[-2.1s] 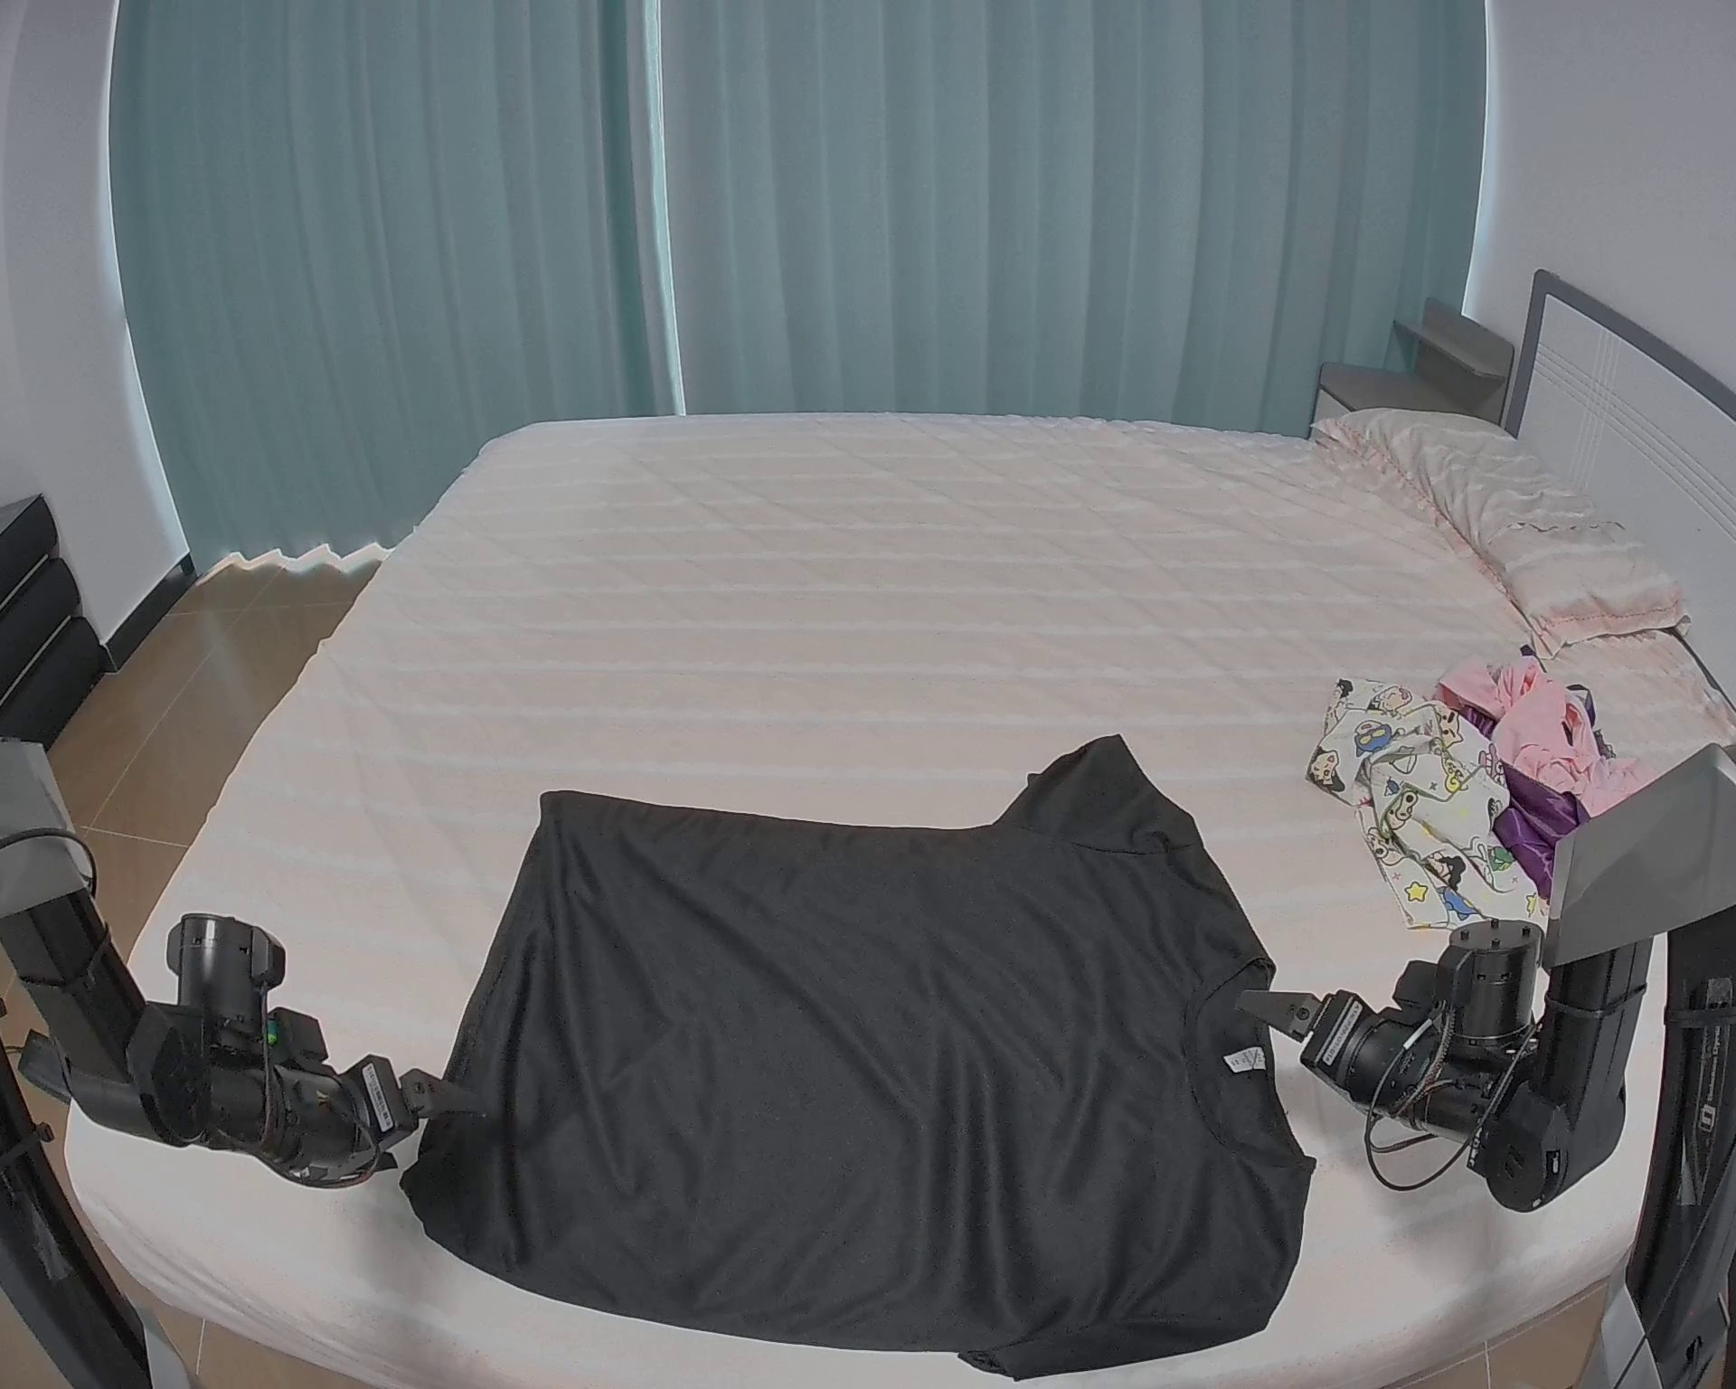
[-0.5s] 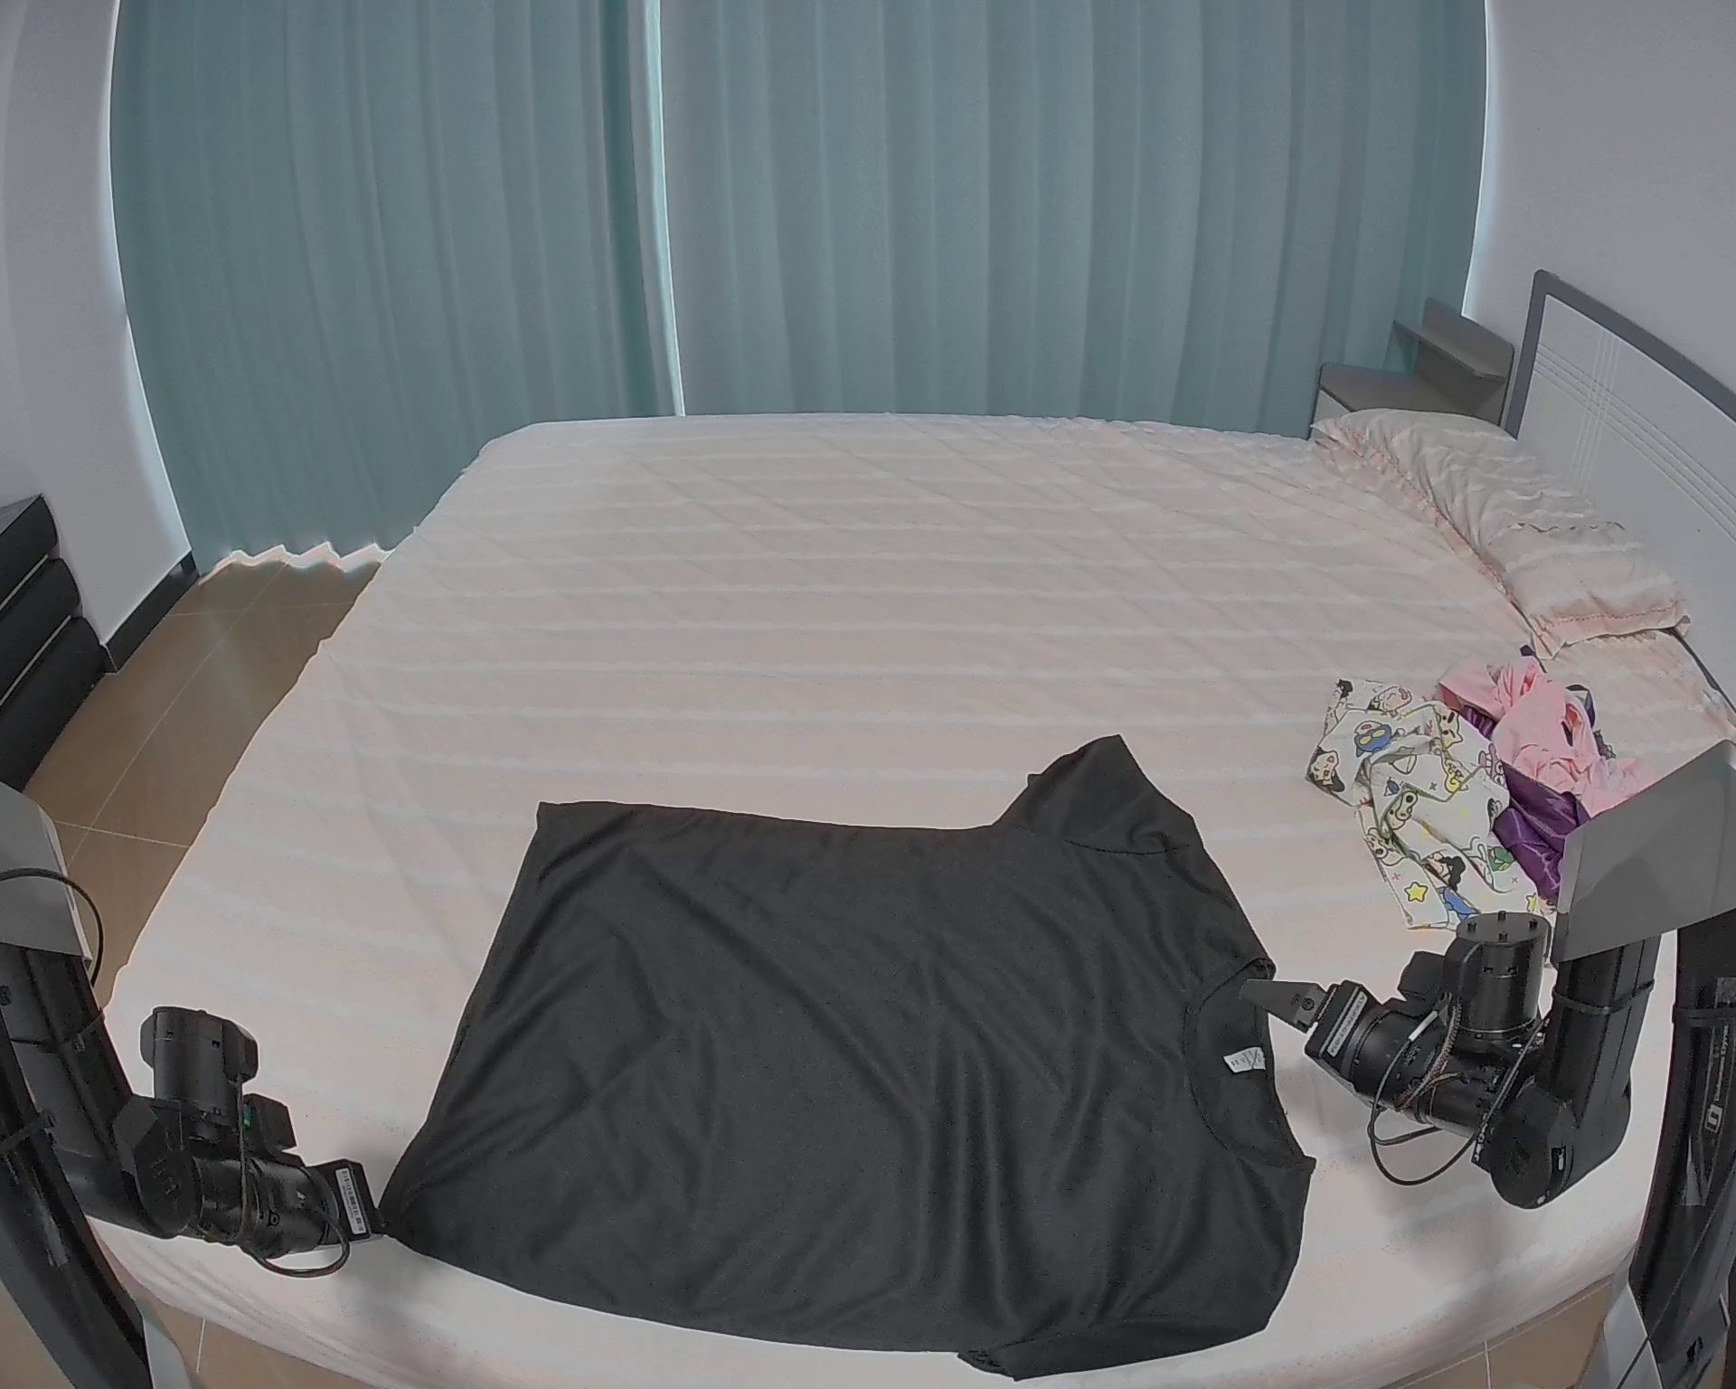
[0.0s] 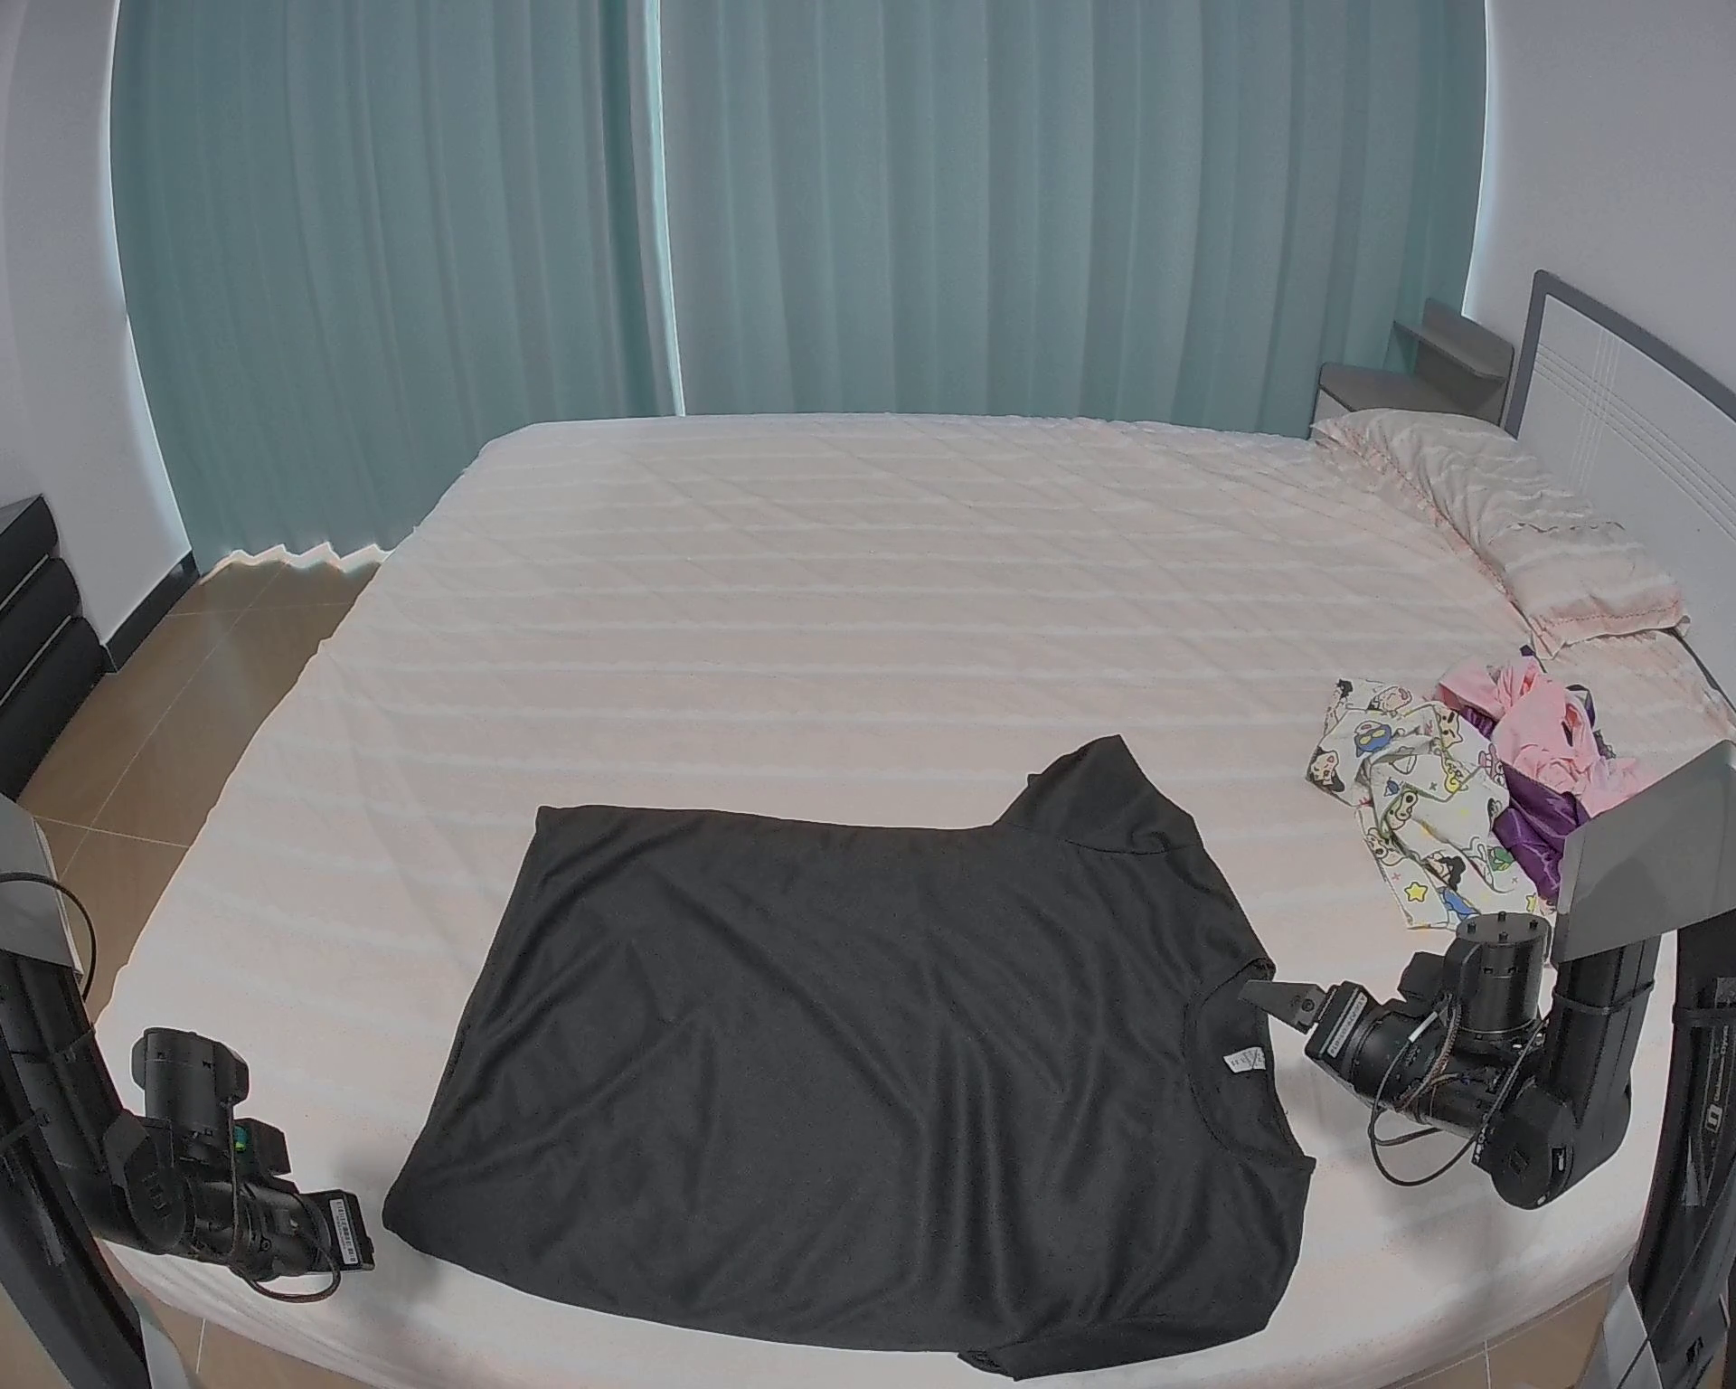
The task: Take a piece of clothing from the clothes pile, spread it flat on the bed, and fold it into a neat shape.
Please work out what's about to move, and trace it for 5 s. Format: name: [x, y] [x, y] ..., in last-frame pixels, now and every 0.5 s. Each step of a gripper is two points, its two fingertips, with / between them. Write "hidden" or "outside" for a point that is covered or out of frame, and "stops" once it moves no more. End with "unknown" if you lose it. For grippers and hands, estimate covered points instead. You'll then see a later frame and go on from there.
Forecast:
black T-shirt: [879, 1074] [879, 1074] [877, 1037] [879, 982] [881, 974] [883, 971] [884, 967] [884, 944] [884, 922] stops
robot's left gripper: [363, 1246]/[369, 1246] [357, 1262]/[447, 1234] [373, 1262]/[450, 1214] [372, 1231]/[440, 1167] [399, 1137]/[481, 1070] [433, 1131]/[504, 1080] [463, 1072]/[468, 1067] [456, 1044]/[460, 1039] [470, 967]/[474, 962] [484, 975]/[488, 969] [486, 981]/[490, 976]
robot's right gripper: [1249, 988]/[1312, 1043] [1251, 1001]/[1318, 1051] [1245, 1068]/[1324, 1095] [1216, 1126]/[1300, 1146] [1208, 1135]/[1293, 1154] [1205, 1136]/[1291, 1154] [1195, 1130]/[1250, 1141] [1214, 1026]/[1218, 1028] [1186, 898]/[1196, 903] [1168, 858]/[1233, 903] [1215, 916]/[1276, 963]

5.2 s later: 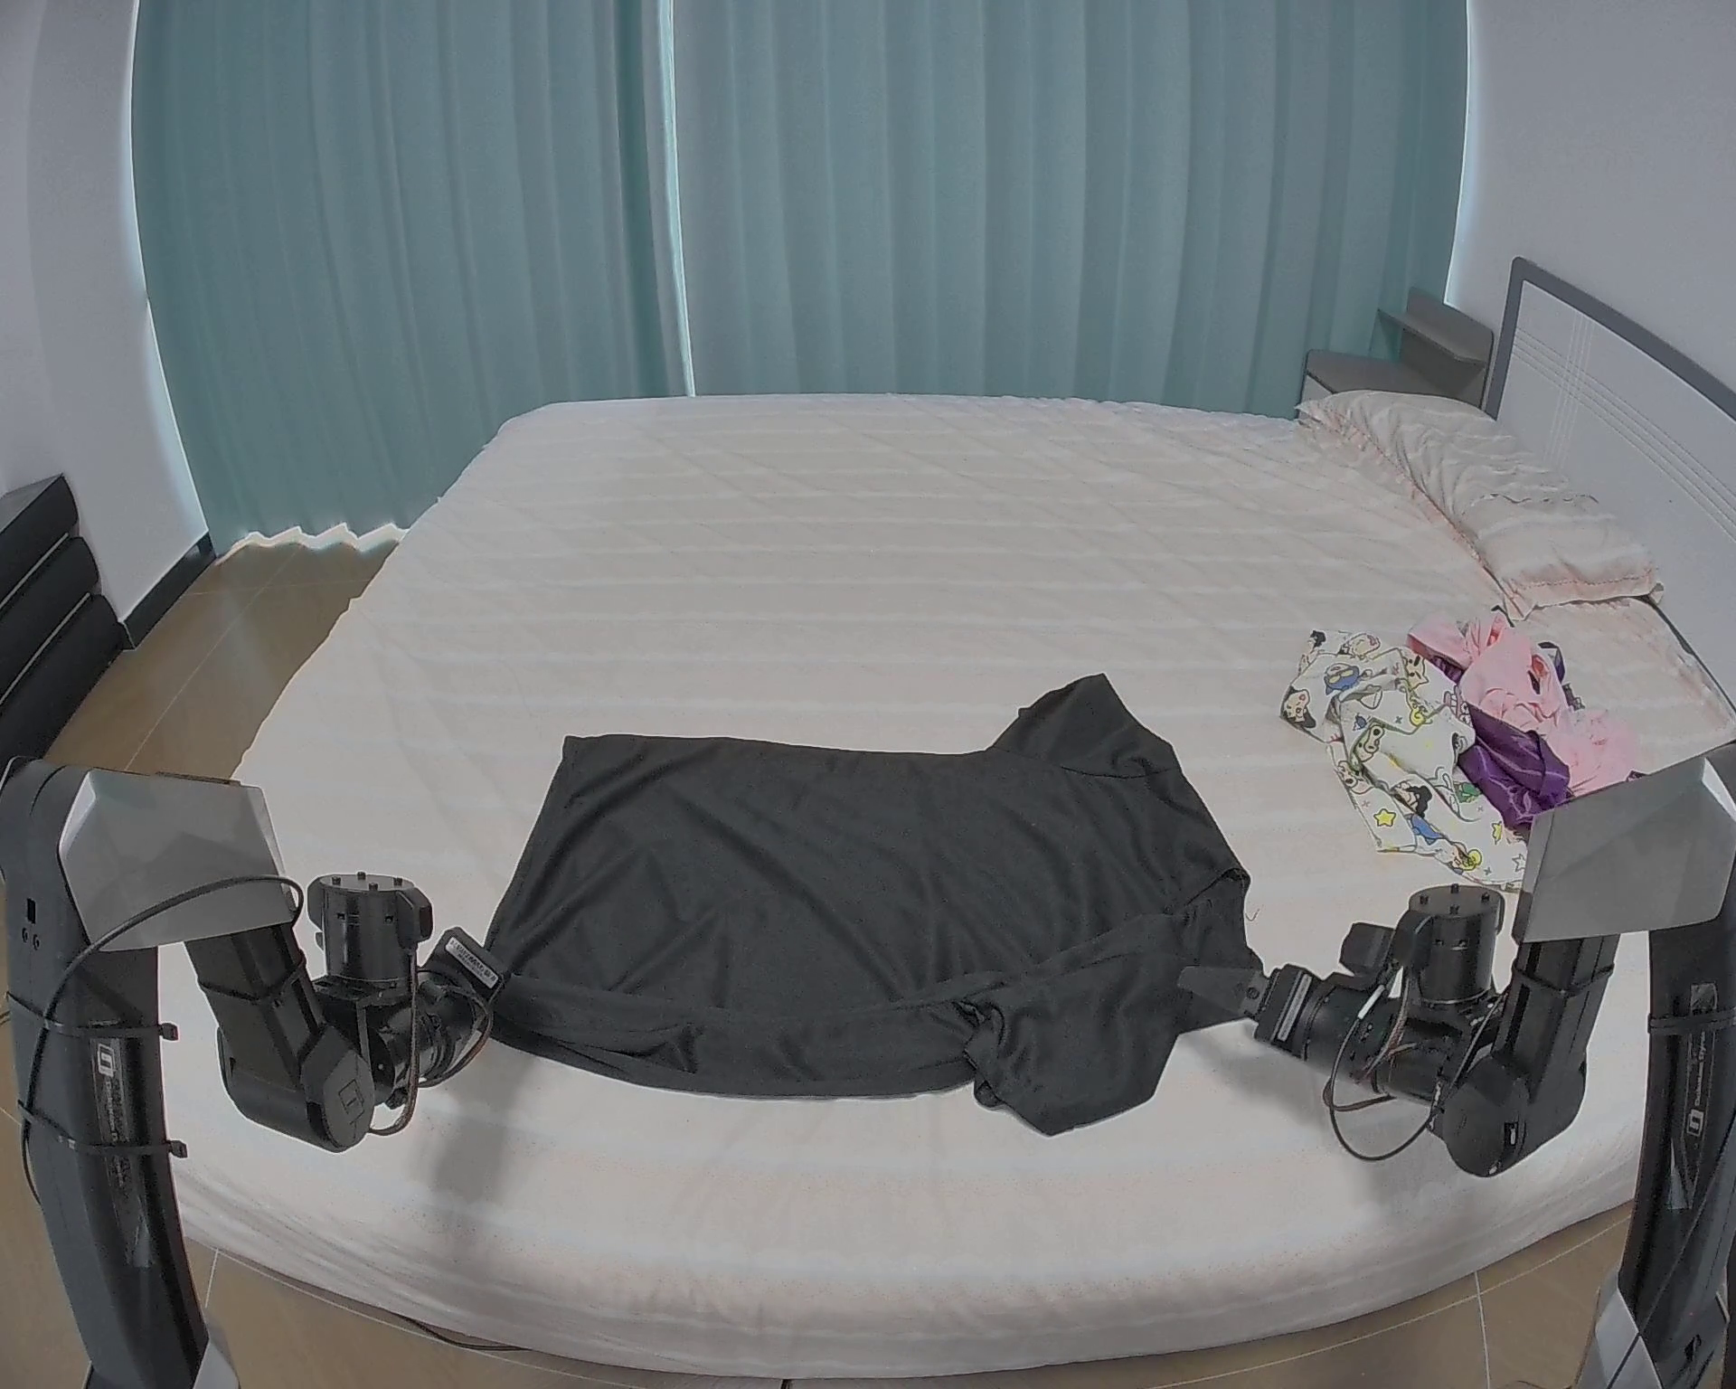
black T-shirt: [884, 911] [884, 911] [884, 911] [884, 911] [892, 922] [897, 936] [894, 970] [891, 1006] [882, 1034] stops
robot's left gripper: [486, 982]/[490, 977] [487, 985]/[490, 980] [487, 986]/[490, 980] [487, 985]/[490, 980] [481, 993]/[484, 987] [455, 1031]/[460, 1027] [455, 1135]/[461, 1131] [447, 1214]/[454, 1213] [420, 1246]/[480, 1235] [376, 1170]/[474, 1125] [385, 1052]/[454, 967]
robot's right gripper: [1184, 976]/[1251, 1012] [1079, 1062]/[1159, 1077] [1070, 1080]/[1155, 1088] [1079, 1081]/[1140, 1086] [1176, 1094]/[1180, 1094] [1258, 1118]/[1262, 1119] [1291, 1192]/[1296, 1191] [1313, 1230]/[1317, 1229] [1279, 1255]/[1344, 1236] [1276, 1143]/[1360, 1141] [1267, 1035]/[1340, 1067]

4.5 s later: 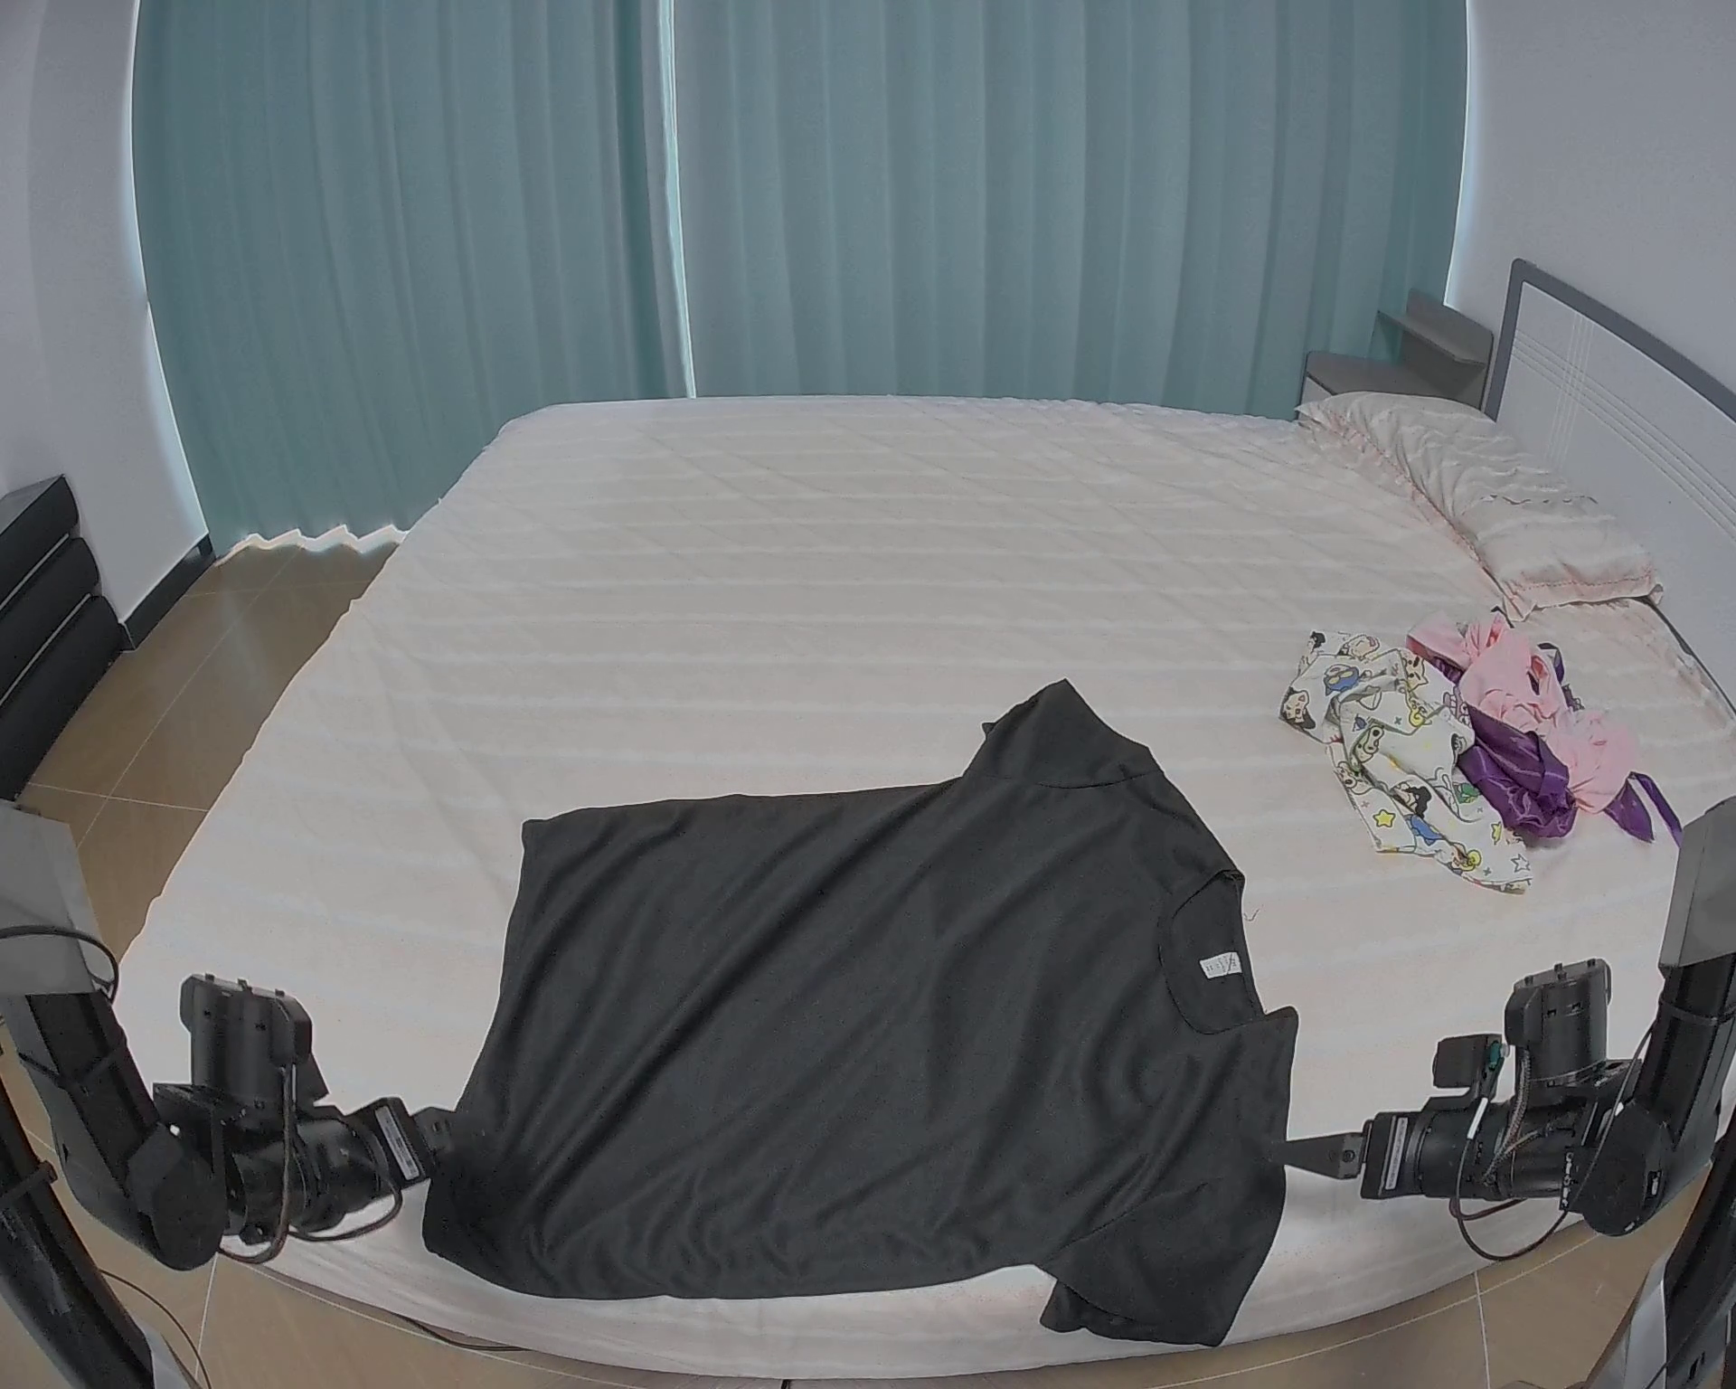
black T-shirt: [882, 1034] [882, 1040] [885, 1077] [895, 1095] [928, 1104] stops
robot's left gripper: [376, 1170]/[474, 1125] [385, 1052]/[454, 967] [398, 1068]/[462, 980] [396, 1070]/[457, 980] [399, 1058]/[460, 967] [446, 933]/[510, 847] [524, 903]/[604, 843] [527, 911]/[614, 861] [558, 851]/[564, 847] [528, 824]/[533, 821] [503, 791]/[507, 788]
robot's right gripper: [1276, 1143]/[1360, 1141] [1267, 1035]/[1340, 1067] [1257, 1053]/[1330, 1087] [1257, 1056]/[1331, 1090] [1253, 1059]/[1327, 1091] [1254, 1055]/[1328, 1086] [1255, 1064]/[1328, 1095] stops

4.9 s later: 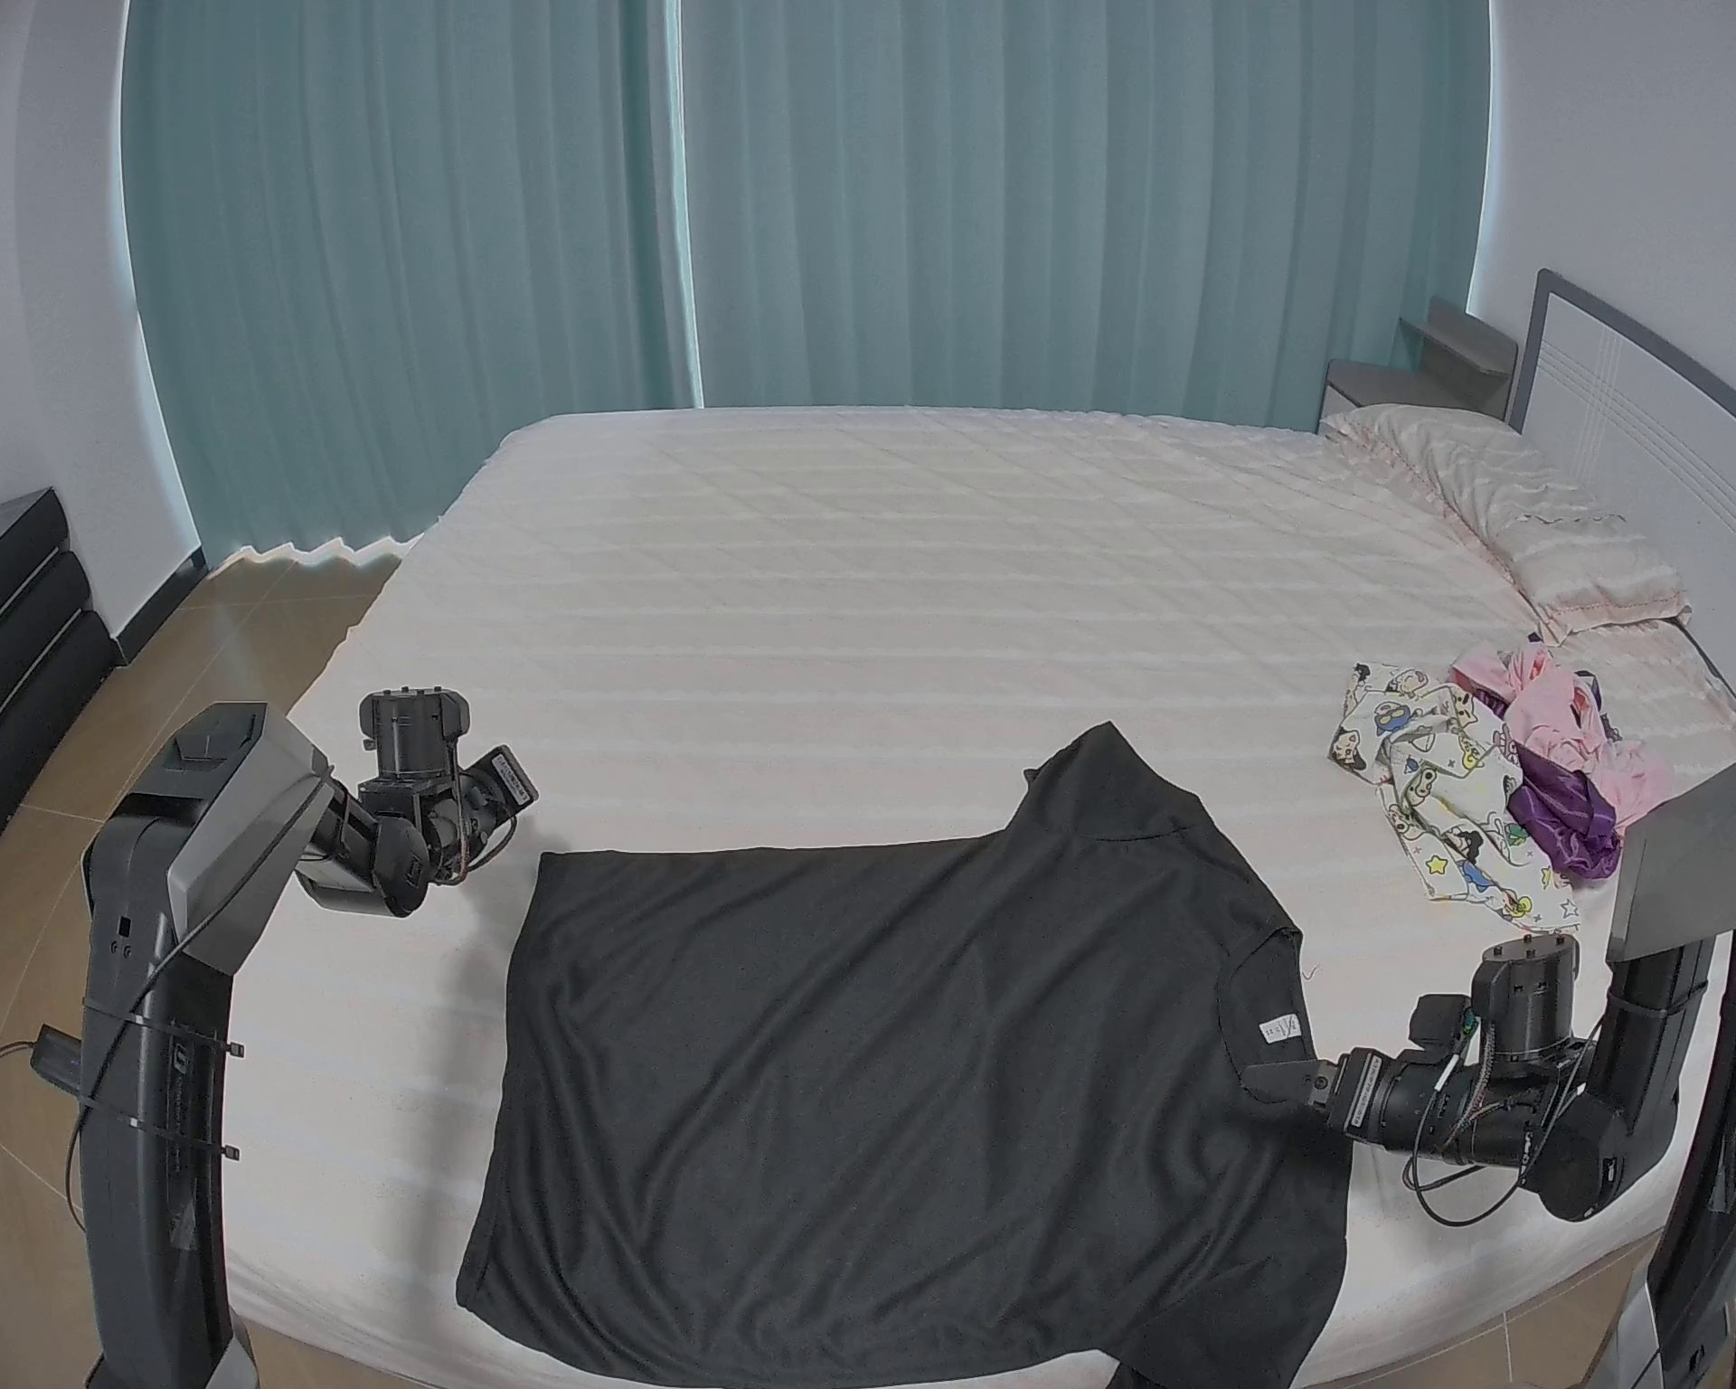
black T-shirt: [920, 1099] [920, 1099] [920, 1099] [919, 1096] [915, 1085] [911, 1081] [911, 1085] [911, 1075] [911, 1019] [911, 973] [911, 969]
robot's left gripper: [503, 791]/[508, 787] [504, 834]/[541, 808] [525, 886]/[603, 834] [554, 837]/[559, 834] [522, 797]/[526, 795] [510, 808]/[521, 799] [456, 856]/[531, 799] [430, 1006]/[505, 937] [431, 1169]/[505, 1095] [449, 1097]/[532, 1055] [497, 1106]/[530, 1093]

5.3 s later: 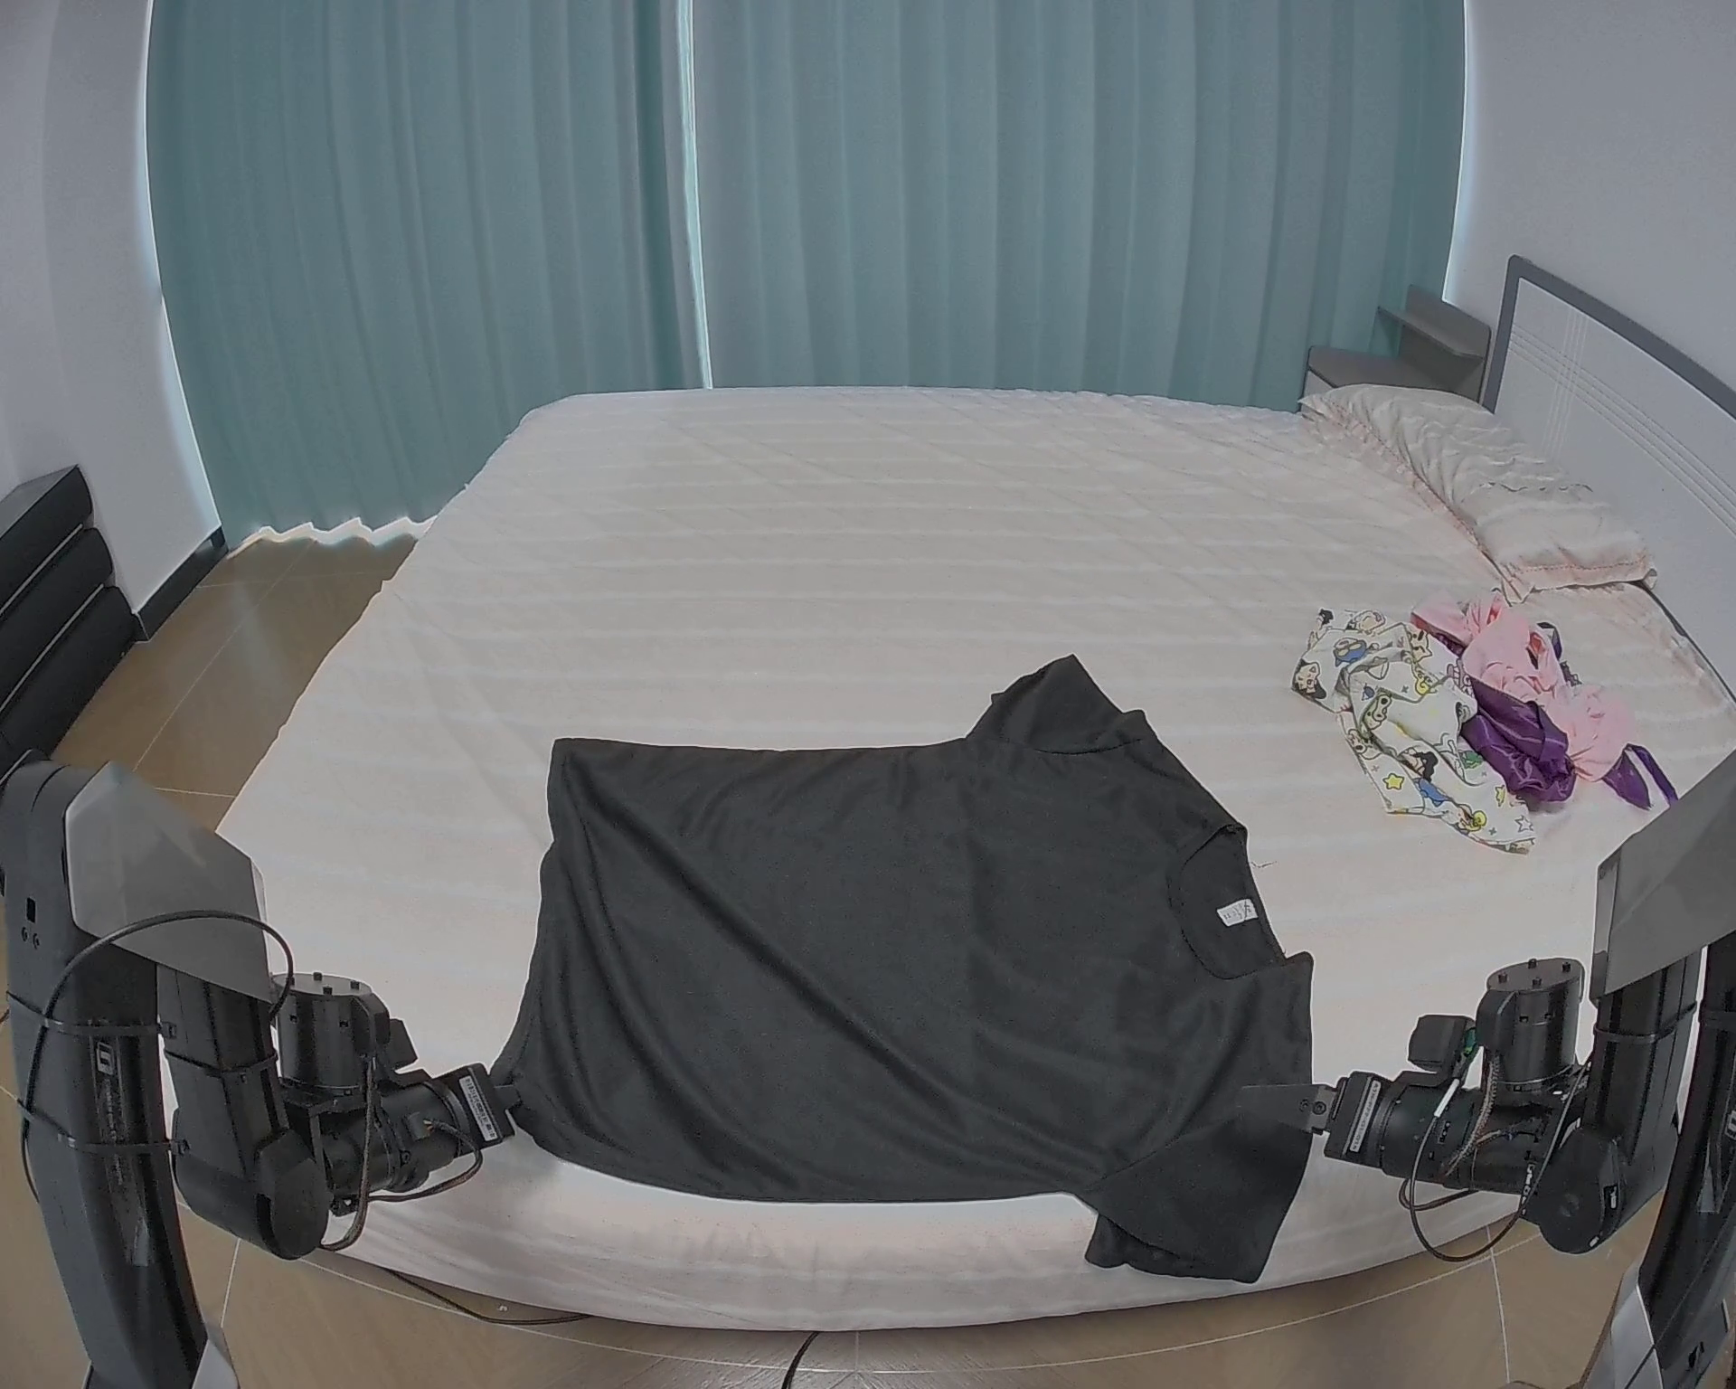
robot's left gripper: [506, 1095]/[511, 1093] [500, 1176]/[505, 1174] [473, 1089]/[539, 1063] [467, 1131]/[559, 1086] [470, 1117]/[560, 1079] [469, 1156]/[566, 1136] [513, 1166]/[518, 1164] [500, 1124]/[505, 1121] stops
robot's right gripper: [1244, 1093]/[1318, 1117] [1244, 1094]/[1318, 1118] [1242, 1097]/[1316, 1121] [1242, 1097]/[1316, 1122] [1242, 1098]/[1316, 1123] [1242, 1097]/[1316, 1122] [1243, 1094]/[1317, 1118] [1250, 1063]/[1334, 1089] [1262, 1067]/[1285, 1074] [1264, 972]/[1269, 974] [1216, 933]/[1294, 955]

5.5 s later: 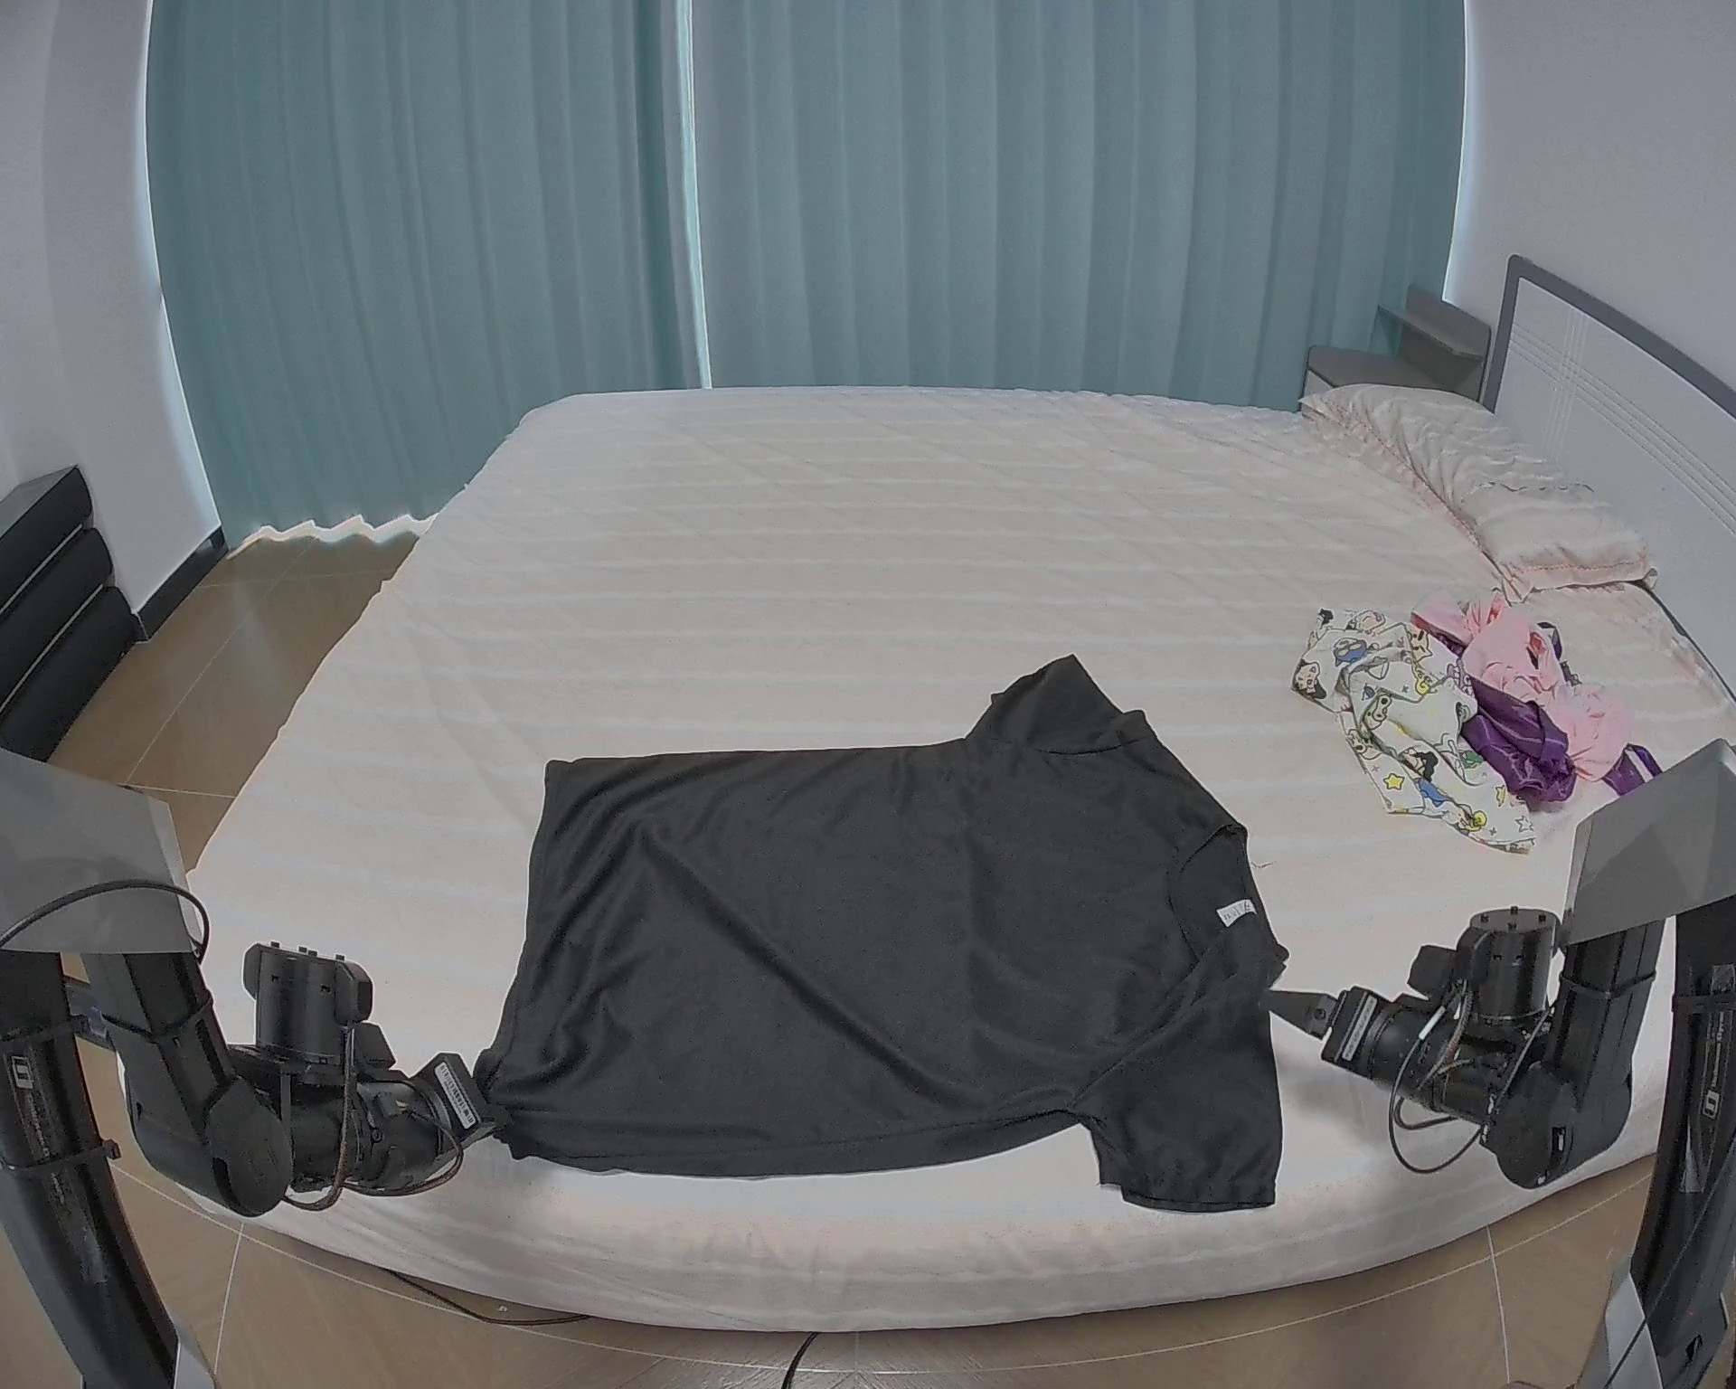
black T-shirt: [890, 952] [890, 952] [890, 952] [890, 952] [888, 951] [887, 950] [887, 952] [887, 952] [895, 966] [900, 985] [898, 1001]
robot's left gripper: [501, 1121]/[505, 1117] [500, 1123]/[505, 1119] [500, 1122]/[505, 1118] [501, 1123]/[506, 1120] [490, 1122]/[495, 1119] [485, 1116]/[490, 1112] [490, 1126]/[494, 1123] [491, 1129]/[495, 1125] [488, 1129]/[493, 1125] [460, 1171]/[465, 1169] [455, 1211]/[460, 1209]
robot's right gripper: [1265, 999]/[1337, 1034] [1218, 1165]/[1300, 1184] [1201, 1195]/[1282, 1208] [1259, 1190]/[1264, 1191] [1300, 1225]/[1305, 1226] [1231, 1174]/[1295, 1175] [1174, 1187]/[1265, 1196] [1243, 1204]/[1248, 1204] [1284, 1238]/[1289, 1238] [1309, 1270]/[1314, 1270] [1317, 1313]/[1323, 1312]

